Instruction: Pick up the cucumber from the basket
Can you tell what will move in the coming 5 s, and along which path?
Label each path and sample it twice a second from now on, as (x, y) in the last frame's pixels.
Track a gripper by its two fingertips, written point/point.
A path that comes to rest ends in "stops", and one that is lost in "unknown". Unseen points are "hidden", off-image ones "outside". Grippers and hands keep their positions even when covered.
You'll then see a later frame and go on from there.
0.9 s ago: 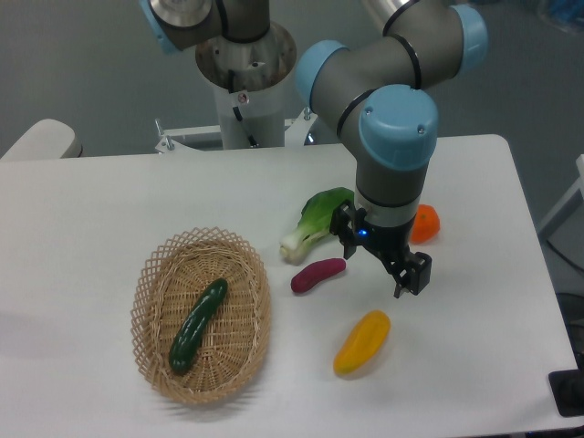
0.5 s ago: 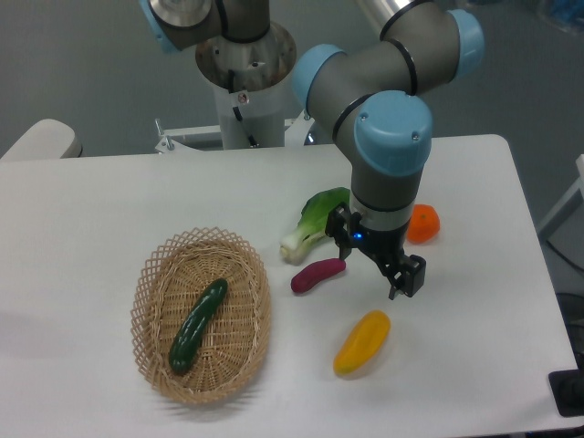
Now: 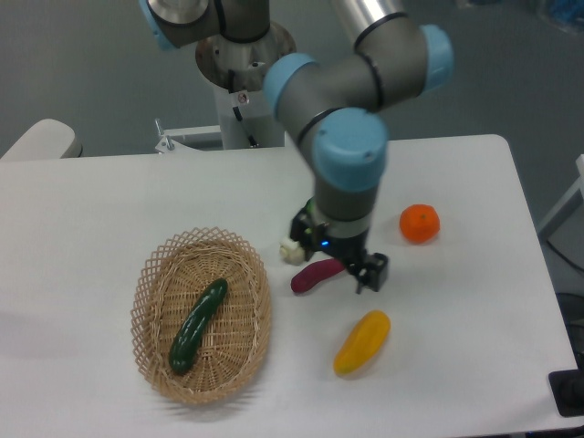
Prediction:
dark green cucumber: (197, 327) (197, 327) (197, 327) (197, 327) (197, 327) (198, 329) (228, 331) (286, 325) (337, 314) (388, 302) (416, 296)
gripper: (367, 286)/(319, 255) (296, 283)/(245, 268) (243, 294)/(196, 279) (231, 303)/(188, 286) (227, 308)/(187, 291) (217, 309)/(203, 303) (237, 315)/(223, 307) (330, 306)/(314, 295) (402, 291)/(387, 280) (441, 285)/(426, 273) (444, 288)/(429, 276)

